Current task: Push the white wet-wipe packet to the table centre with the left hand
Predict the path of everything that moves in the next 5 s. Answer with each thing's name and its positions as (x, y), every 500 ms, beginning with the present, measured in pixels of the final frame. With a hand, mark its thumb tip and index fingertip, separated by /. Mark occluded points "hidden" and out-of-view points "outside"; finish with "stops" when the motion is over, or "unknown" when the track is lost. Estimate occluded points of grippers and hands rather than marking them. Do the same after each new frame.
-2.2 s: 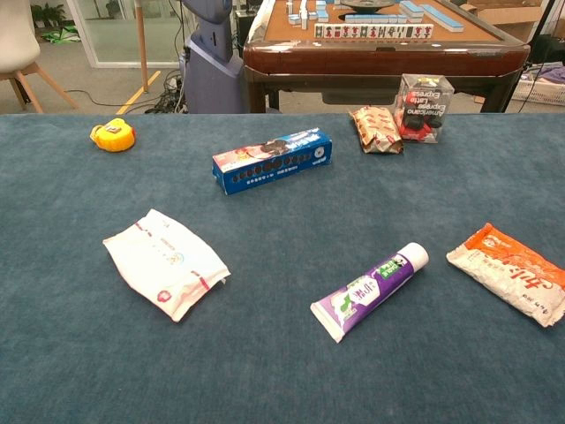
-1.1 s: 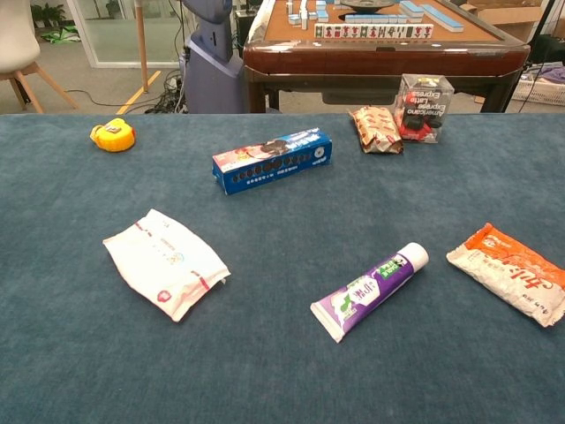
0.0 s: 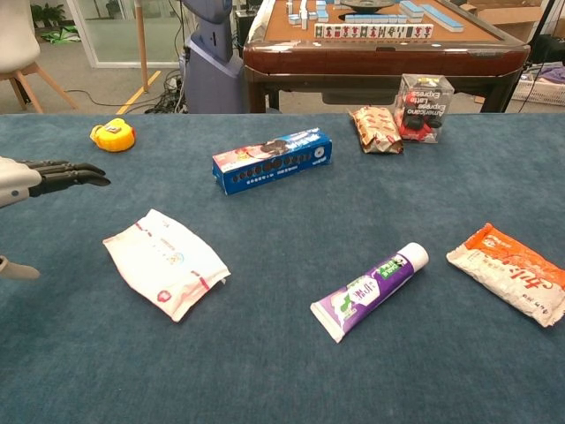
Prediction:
white wet-wipe packet: (166, 263) (166, 263) (166, 263) (166, 263) (166, 263) (172, 262) (185, 256) (202, 250) (222, 238) (232, 232) (235, 231)
left hand: (39, 275)/(110, 183) (70, 286)/(139, 196) (92, 286)/(158, 200) (94, 289)/(159, 207) (107, 281)/(166, 202) (124, 273)/(181, 195) (144, 271)/(201, 193) (168, 270)/(223, 193) (196, 262)/(248, 186) (216, 258)/(264, 178) (190, 249)/(241, 168)

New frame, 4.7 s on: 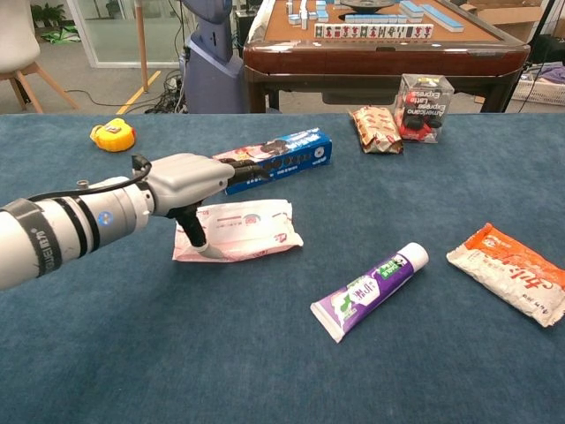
white wet-wipe packet: (235, 231) (235, 231) (235, 231) (235, 231) (235, 231) (248, 229) (264, 226) (279, 223) (296, 219) (306, 215) (309, 213)
left hand: (223, 256)/(270, 176) (168, 245)/(222, 163) (136, 241)/(192, 163) (154, 246)/(204, 171) (167, 246)/(218, 172) (189, 247)/(240, 174) (211, 246)/(262, 171) (230, 244)/(281, 170) (252, 245)/(304, 171) (263, 238)/(315, 163) (230, 217)/(283, 136)

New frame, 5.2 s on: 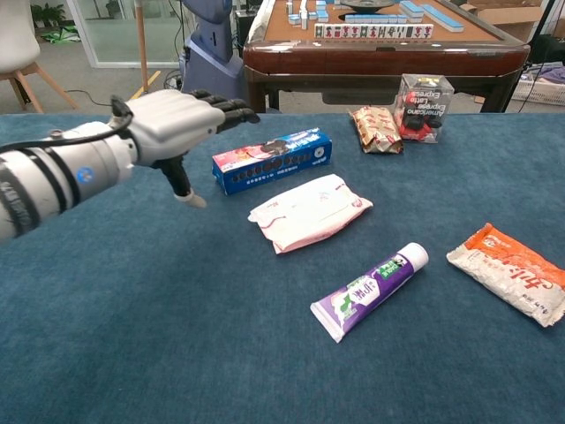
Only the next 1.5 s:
left hand: (206, 205)/(260, 120) (56, 183)/(115, 82) outside outside

